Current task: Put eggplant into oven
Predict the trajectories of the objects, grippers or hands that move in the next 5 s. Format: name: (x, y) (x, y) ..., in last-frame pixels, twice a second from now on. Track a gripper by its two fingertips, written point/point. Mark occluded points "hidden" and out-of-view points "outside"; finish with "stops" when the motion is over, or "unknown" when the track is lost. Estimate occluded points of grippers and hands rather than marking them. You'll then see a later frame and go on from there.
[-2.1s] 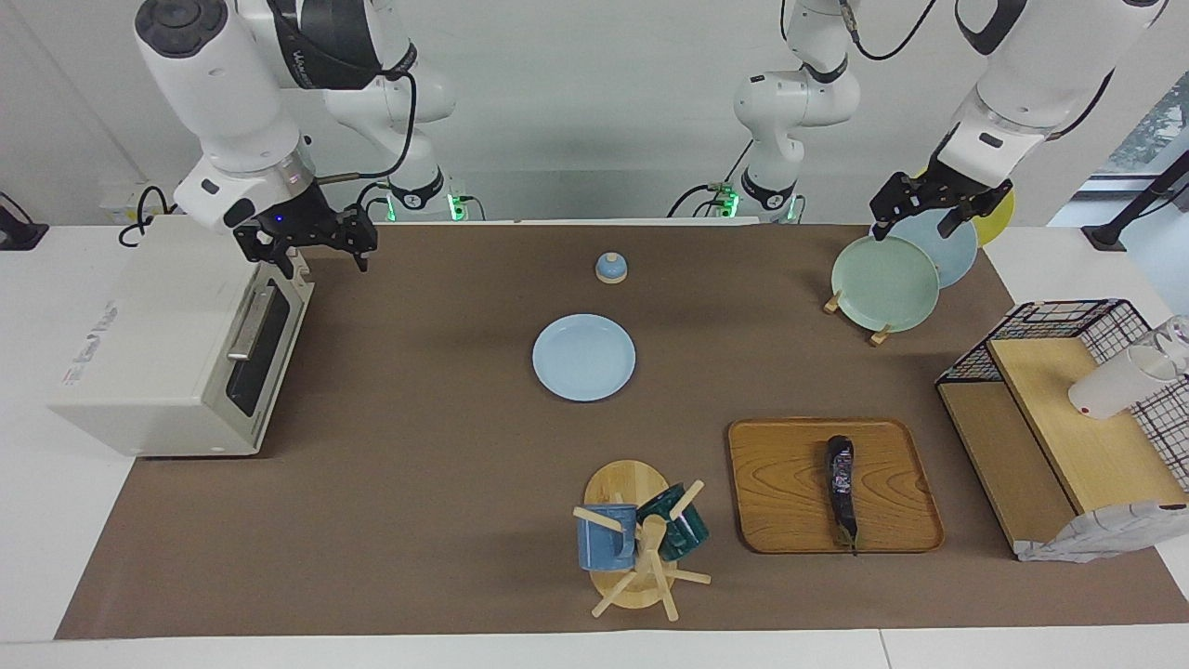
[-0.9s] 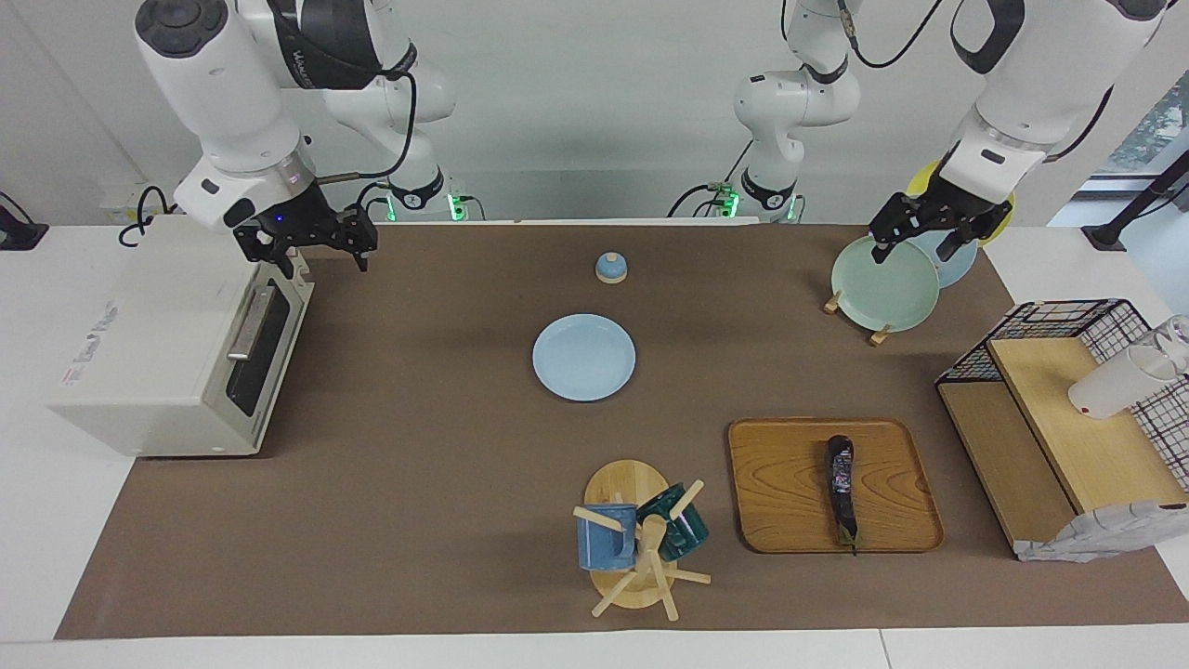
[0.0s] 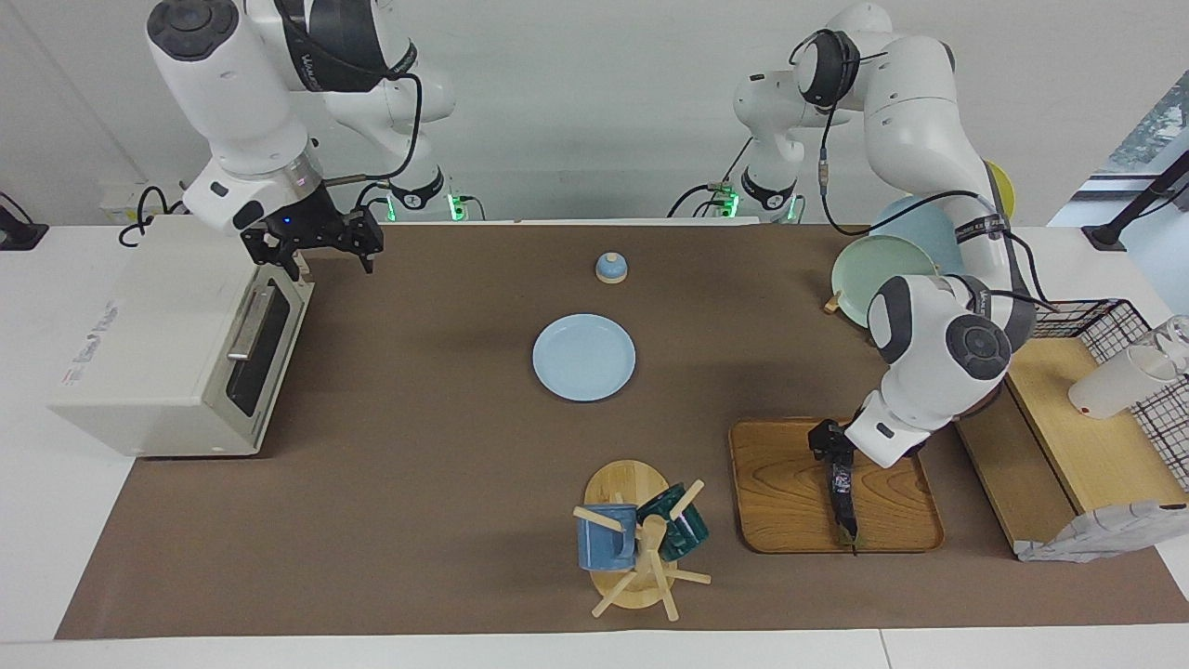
purple eggplant: (842, 489) (842, 489) (842, 489) (849, 451) (818, 396) (721, 355) (607, 353) (596, 361) stops
oven door with glass window: (266, 349) (266, 349) (266, 349) (263, 354) (272, 363) (300, 374) (324, 375) stops
robot's left gripper: (823, 455)/(877, 457) (813, 460)/(867, 467) (817, 461)/(854, 466) (825, 443)/(850, 446) (795, 343)/(821, 342) (653, 327)/(677, 327) (583, 338)/(605, 339) (578, 344)/(600, 344) (595, 347)/(644, 344) (734, 347)/(787, 341) (836, 321)/(891, 319)
robot's right gripper: (297, 275)/(365, 269) (296, 309)/(327, 307) (260, 313)/(260, 313) (256, 323)/(257, 323) (301, 344)/(301, 344) (362, 389)/(362, 389) (382, 407)/(382, 407) (444, 392)/(446, 392) (493, 374)/(523, 370) (581, 331)/(624, 323) (633, 334)/(662, 330)

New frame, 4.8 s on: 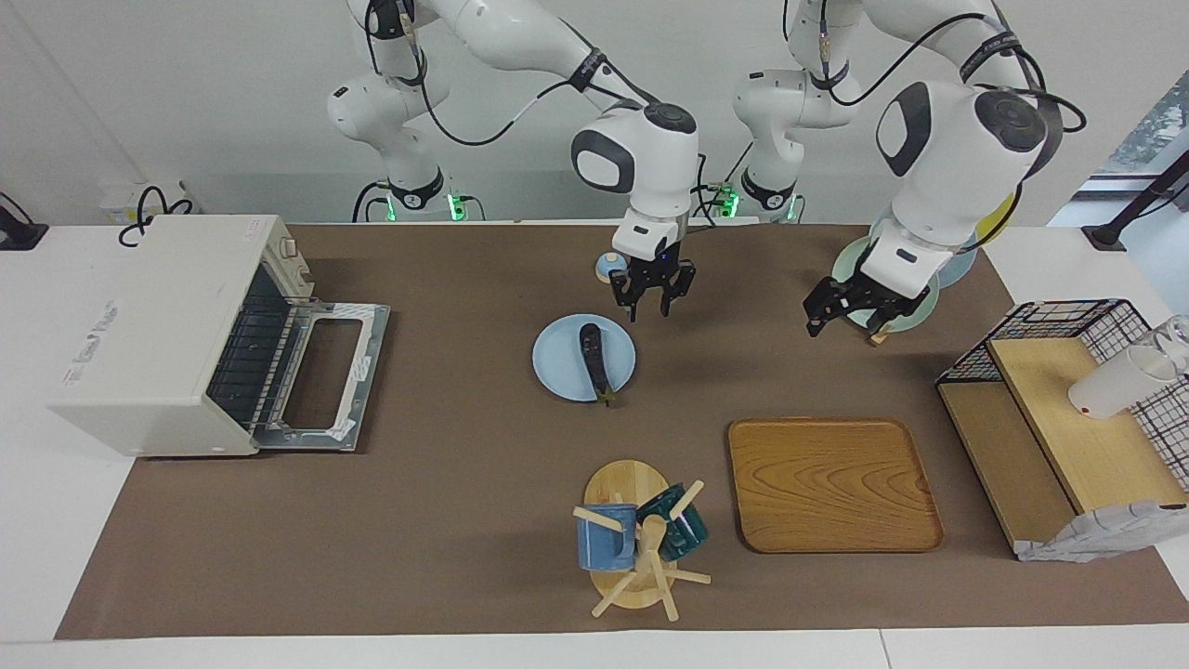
purple eggplant: (594, 362) (594, 362) (594, 362) (548, 373) (492, 377) (414, 362) (341, 352) (289, 348) (263, 338) (249, 334) (251, 334)
light blue plate: (583, 357) (583, 357) (583, 357) (545, 367) (494, 370) (407, 356) (329, 346) (276, 341) (252, 334) (240, 331) (239, 331)
robot's left gripper: (812, 335)/(867, 331) (856, 289)/(915, 286) (868, 260)/(928, 254) stops
robot's right gripper: (631, 320)/(662, 315) (629, 355)/(654, 351) (625, 358)/(642, 355) (610, 358)/(611, 358) (539, 372)/(541, 372) (447, 356)/(448, 356) (374, 342)/(376, 342) (321, 350)/(323, 350) (313, 331)/(315, 331) (292, 329)/(294, 329) (287, 331)/(303, 332)

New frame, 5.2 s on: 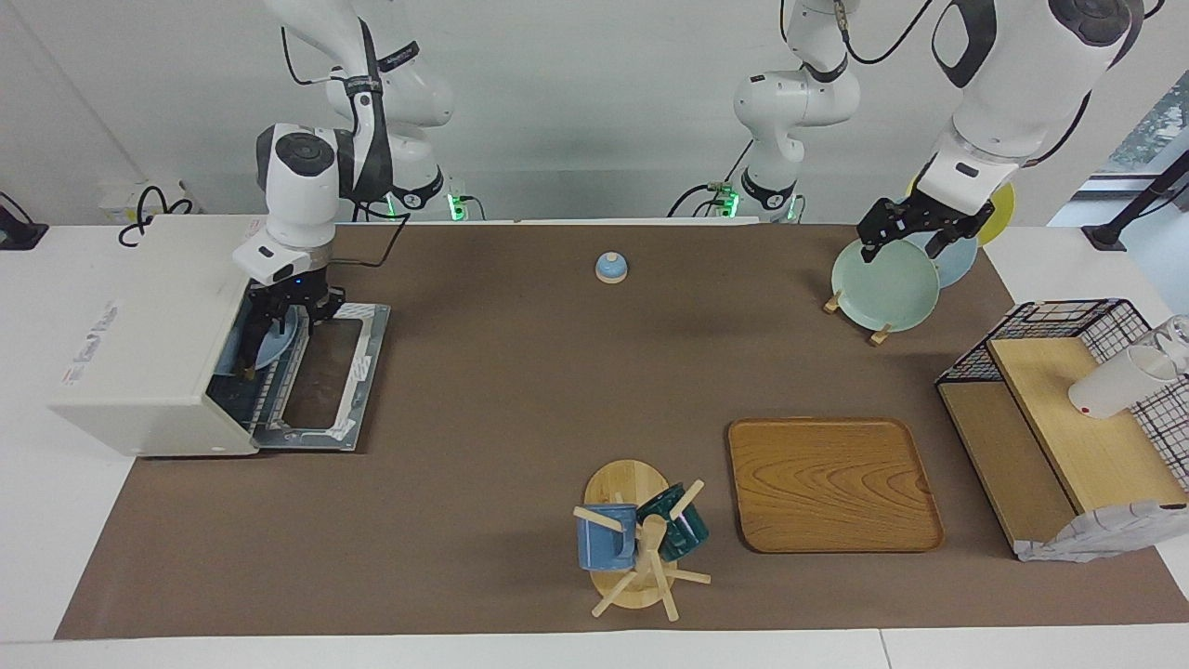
oven door with glass window: (325, 375) (325, 375) (325, 375) (324, 375) (311, 372) (281, 364) (263, 354) stops
robot's right gripper: (292, 333)/(322, 335) (391, 356)/(391, 355) (399, 369)/(400, 369) (382, 370)/(382, 370) (364, 365)/(364, 365) (275, 331)/(276, 331) (274, 306)/(282, 305) (288, 300)/(321, 294) (272, 294)/(341, 281) (268, 251)/(340, 240) (267, 222)/(340, 214)

